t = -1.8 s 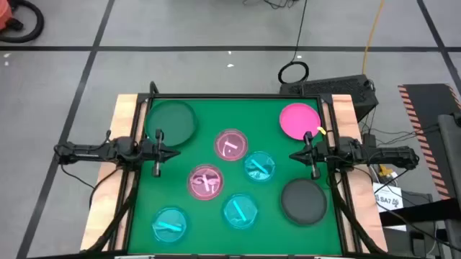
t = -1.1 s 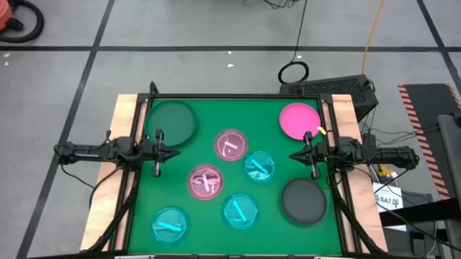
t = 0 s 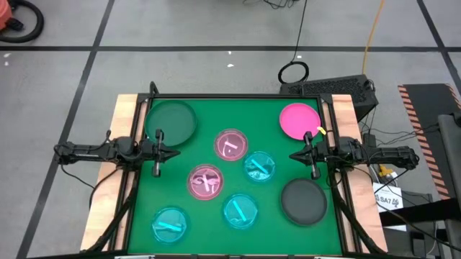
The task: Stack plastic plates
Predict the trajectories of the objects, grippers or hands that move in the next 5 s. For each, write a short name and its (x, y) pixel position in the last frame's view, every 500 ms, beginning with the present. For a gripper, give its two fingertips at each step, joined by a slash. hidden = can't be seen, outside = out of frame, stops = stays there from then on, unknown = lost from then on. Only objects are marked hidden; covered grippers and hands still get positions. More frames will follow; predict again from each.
robot's left gripper: (181, 153)/(181, 154) (181, 153)/(181, 153) (181, 153)/(181, 154) (181, 153)/(181, 153) (181, 153)/(181, 154) (181, 153)/(181, 153) (181, 153)/(181, 153) (176, 144)/(176, 144) (171, 119)/(171, 119) (196, 125)/(196, 126) (201, 146)/(201, 146)
robot's right gripper: (289, 158)/(289, 158) (289, 158)/(289, 158) (289, 158)/(289, 158) (289, 158)/(289, 158) (289, 158)/(289, 158) (289, 158)/(289, 158) (289, 158)/(289, 158) (289, 158)/(289, 158) (292, 154)/(292, 154) (295, 148)/(295, 148) (295, 147)/(295, 147)

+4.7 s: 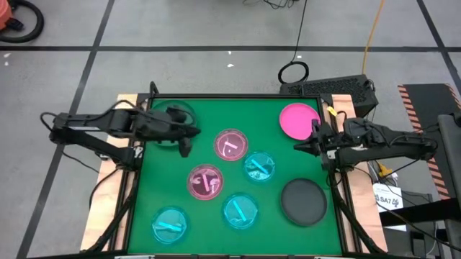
robot's left gripper: (202, 132)/(202, 132) (202, 150)/(202, 150) (192, 158)/(195, 160) (185, 170)/(191, 173) (178, 187)/(185, 191) (211, 172)/(216, 177) (247, 165)/(250, 172) (262, 175)/(266, 183) (268, 189)/(275, 193) (275, 201)/(283, 202) (273, 197)/(281, 198)
robot's right gripper: (294, 147)/(294, 147) (294, 147)/(294, 147) (292, 151)/(292, 151) (294, 152)/(294, 152) (295, 153)/(295, 152) (298, 148)/(298, 148) (300, 147)/(300, 147) (301, 147)/(301, 147) (306, 154)/(306, 154) (309, 154)/(310, 154) (312, 154)/(312, 154)

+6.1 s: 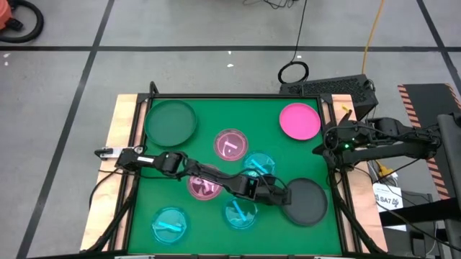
black plastic plate: (304, 201) (307, 203) (311, 204) (314, 204) (317, 200) (310, 198) (279, 188) (244, 162) (225, 112) (196, 106) (177, 116)
robot's left gripper: (280, 199)/(287, 200) (285, 198)/(292, 199) (288, 197)/(291, 197) (290, 195)/(290, 195) (294, 194)/(294, 194) (285, 190)/(285, 190) (256, 171)/(256, 171) (229, 137)/(229, 137) (205, 91)/(205, 91) (175, 91)/(175, 91) (153, 106)/(153, 106)
robot's right gripper: (312, 152)/(312, 151) (311, 152)/(312, 151) (311, 152)/(312, 151) (311, 152)/(312, 151) (309, 139)/(310, 138) (311, 136)/(311, 136) (310, 135)/(310, 135) (310, 132)/(310, 132) (305, 131)/(305, 131) (304, 131)/(304, 131) (302, 132)/(302, 132)

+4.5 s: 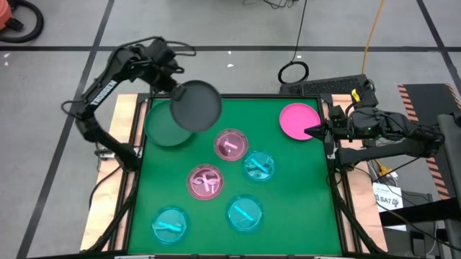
black plastic plate: (196, 106) (177, 116) (175, 119) (176, 116) (174, 120) stops
robot's left gripper: (175, 91)/(175, 91) (153, 106)/(153, 106) (155, 107)/(156, 107) (157, 108)/(157, 108) (153, 110)/(156, 110) (153, 113)/(161, 115) (181, 120)/(187, 122) (197, 127)/(203, 129) (209, 135)/(215, 137) (213, 149)/(219, 152) (218, 149)/(223, 153)
robot's right gripper: (304, 131)/(304, 131) (302, 132)/(302, 132) (297, 133)/(297, 133) (296, 134)/(296, 134) (296, 134)/(296, 134) (297, 134)/(297, 134) (301, 138)/(301, 138) (303, 140)/(304, 140) (307, 143)/(307, 142) (308, 148)/(308, 147) (301, 146)/(304, 142)

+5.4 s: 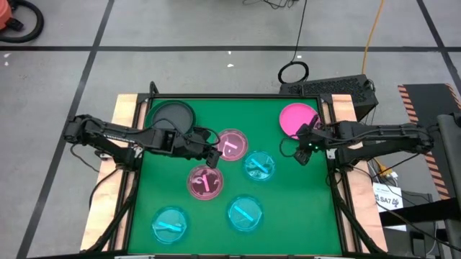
robot's right gripper: (296, 149)/(301, 142) (296, 146)/(300, 139) (296, 144)/(301, 137) (290, 143)/(294, 134) (288, 147)/(292, 140) (289, 144)/(292, 138) (293, 144)/(297, 138) (286, 138)/(292, 129) (287, 136)/(289, 132) (292, 129)/(292, 129) (288, 131)/(288, 131)

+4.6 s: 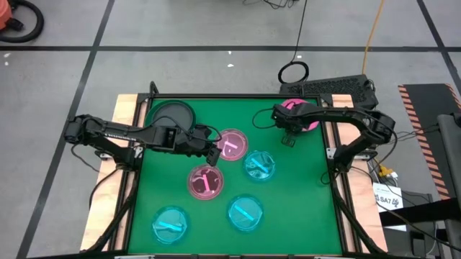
bright pink plastic plate: (299, 116) (291, 116) (272, 124) (255, 127) (250, 129) (249, 129) (251, 128) (254, 128) (251, 122) (242, 113) (236, 105)
robot's left gripper: (217, 146)/(222, 150) (216, 140)/(222, 142) (218, 134)/(224, 134) (215, 127)/(225, 123) (229, 127)/(237, 123) (235, 129)/(239, 126) (238, 127)/(239, 126) (241, 125)/(242, 124) (245, 118)/(246, 118) (241, 104)/(242, 103) (214, 100)/(215, 101)
robot's right gripper: (292, 130)/(292, 129) (287, 132)/(287, 132) (279, 142)/(279, 142) (266, 145)/(266, 145) (263, 146)/(263, 146) (262, 146)/(262, 145) (263, 150)/(260, 145) (263, 157)/(261, 145) (264, 160)/(264, 146) (268, 156)/(269, 144) (271, 154)/(273, 143)

